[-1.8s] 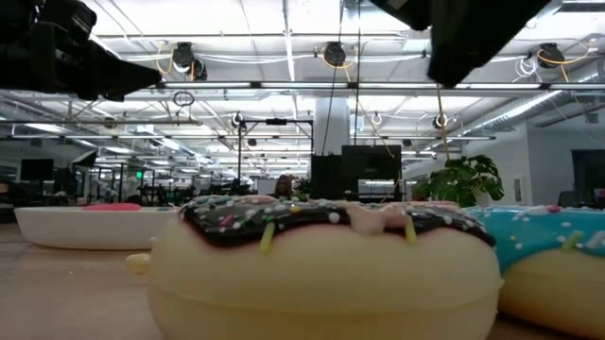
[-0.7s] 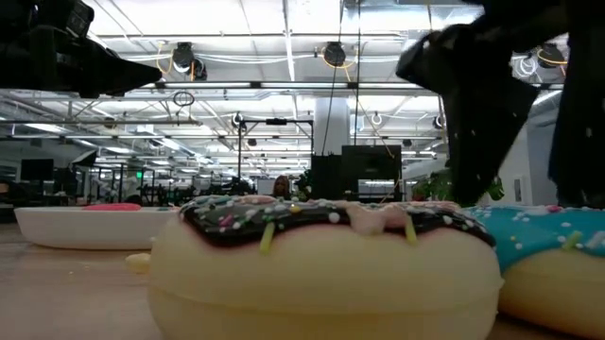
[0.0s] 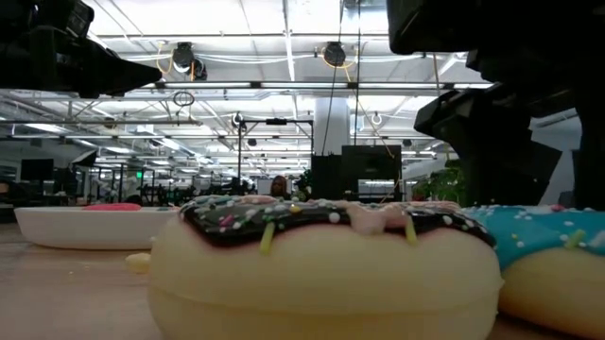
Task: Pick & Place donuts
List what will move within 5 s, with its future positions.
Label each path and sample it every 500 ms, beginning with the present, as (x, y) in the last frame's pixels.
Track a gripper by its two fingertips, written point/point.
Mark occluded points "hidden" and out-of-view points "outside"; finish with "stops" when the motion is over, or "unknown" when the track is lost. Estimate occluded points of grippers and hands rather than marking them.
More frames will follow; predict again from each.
blue frosted donut: (579, 269) (551, 219) (523, 170) (495, 120) (502, 170) (511, 199) (509, 200) (519, 213) (522, 213) (525, 213) (527, 212)
tan plate: hidden hidden hidden (460, 227) (460, 227) (460, 227) (460, 227) (470, 228) (472, 228) stops
pink frosted donut: (423, 215) (423, 215) (423, 215) (423, 215) (423, 215) (423, 215) (423, 215) (431, 215) stops
robot's right gripper: (525, 255)/(466, 238) (502, 253)/(496, 251) (511, 87)/(509, 88) (470, 95)/(470, 95) (496, 181)/(496, 181) (485, 184)/(484, 184) (483, 184)/(482, 185) (490, 201)/(487, 201) (495, 200)/(487, 202) (482, 177)/(475, 183) (384, 112)/(381, 125)

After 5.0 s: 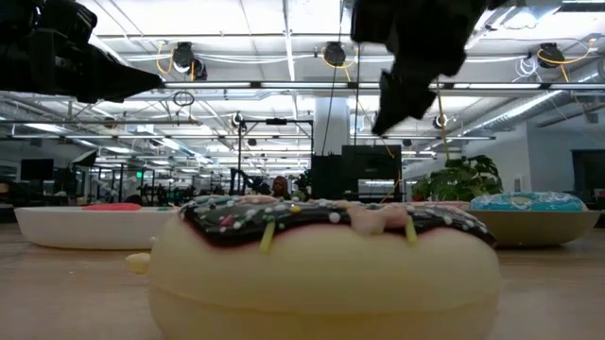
chocolate frosted donut: (324, 275) (324, 275) (324, 275) (324, 275) (324, 275) (330, 227) (339, 146) (348, 66) (375, 57) (416, 170) (421, 197)
robot's right gripper: (384, 112)/(381, 125) (383, 63)/(383, 64) (328, 55)/(328, 55) (282, 57)/(280, 61) (270, 65)/(259, 98) (294, 172)/(272, 183) (299, 239)/(279, 232) (295, 156)/(294, 157) (360, 35)/(359, 37) (396, 167)/(395, 167) (394, 179)/(394, 180)

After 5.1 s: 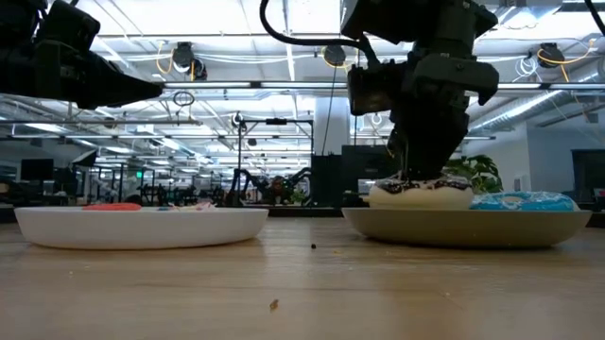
blue frosted donut: (522, 212) (518, 212) (525, 214) (525, 214) (516, 214) (506, 214) stops
chocolate frosted donut: (421, 197) (410, 194) (419, 209) (424, 218) (419, 216) (414, 215) stops
tan plate: (467, 228) (464, 229) (471, 229) (471, 228) (463, 227) (454, 227) stops
robot's left gripper: (165, 90)/(164, 90) (165, 90)/(164, 89) (165, 90)/(164, 89) (165, 90)/(164, 89) (165, 90)/(164, 89) (165, 90)/(164, 89) (165, 90)/(164, 90) (166, 93)/(166, 93) (166, 87)/(165, 87) (163, 65)/(163, 64) (164, 75)/(164, 75)
robot's right gripper: (399, 182)/(399, 182) (384, 180)/(384, 181) (394, 189)/(394, 190) (407, 210)/(405, 213) (407, 201)/(403, 204) (403, 189)/(398, 193) (400, 169)/(396, 174) (400, 39)/(397, 48) (448, 40)/(448, 40) (473, 35)/(473, 35) (492, 34)/(492, 34)

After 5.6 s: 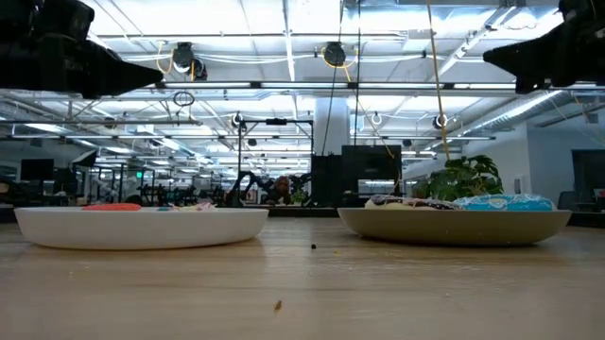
robot's left gripper: (165, 75)/(165, 75) (166, 80)/(166, 80) (164, 84)/(164, 84) (142, 67)/(142, 67) (142, 79)/(141, 78) stops
robot's right gripper: (490, 40)/(490, 40) (479, 65)/(479, 65) (476, 73)/(476, 73) stops

